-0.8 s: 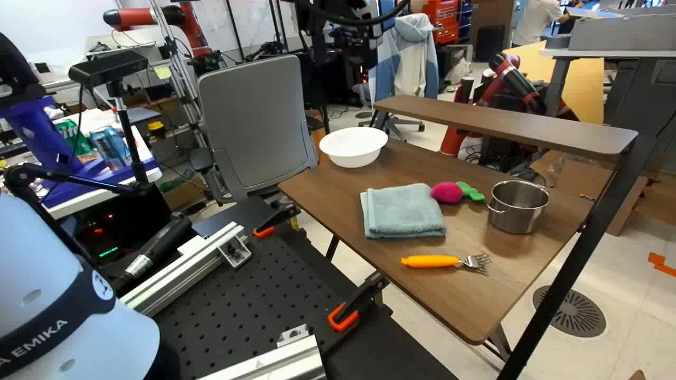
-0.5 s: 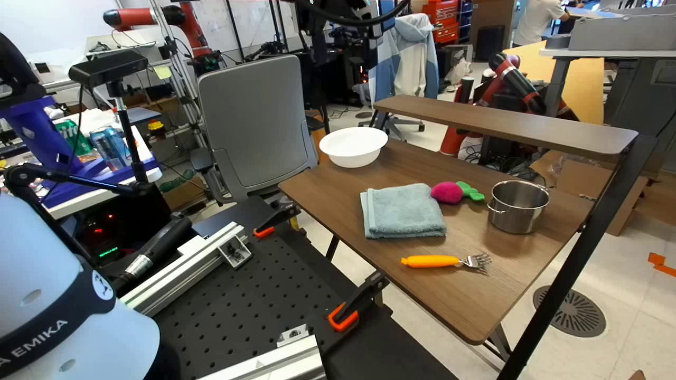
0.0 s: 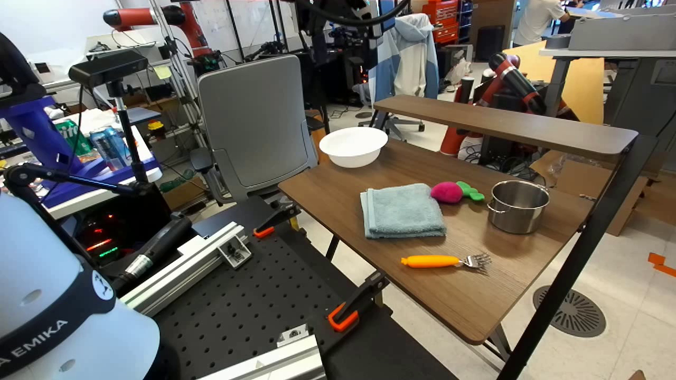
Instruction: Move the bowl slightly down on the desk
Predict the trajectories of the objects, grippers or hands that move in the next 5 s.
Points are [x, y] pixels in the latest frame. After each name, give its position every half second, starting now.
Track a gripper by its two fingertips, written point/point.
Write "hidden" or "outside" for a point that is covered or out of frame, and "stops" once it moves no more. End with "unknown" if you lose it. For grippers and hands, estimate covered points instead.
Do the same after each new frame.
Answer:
gripper: [372, 67]/[326, 62] [371, 67]/[325, 62] [363, 76]/[323, 69] [374, 100]/[341, 84] [397, 129]/[368, 109] [396, 138]/[370, 119] [386, 148]/[363, 129] [375, 163]/[355, 145] [375, 166]/[361, 153] [370, 160]/[367, 157] [375, 155]/[373, 153]

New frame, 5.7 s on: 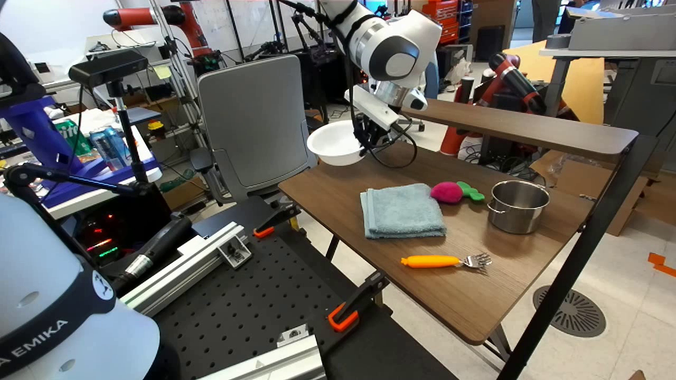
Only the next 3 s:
white bowl: [341, 142] [330, 156] [321, 168] [324, 175] [327, 182] stops
gripper: [363, 157]/[361, 155] [347, 161]/[344, 159] [346, 184]/[343, 182] [352, 195]/[349, 193] [354, 199]/[351, 196] [355, 203]/[344, 194] [363, 204]/[337, 183]

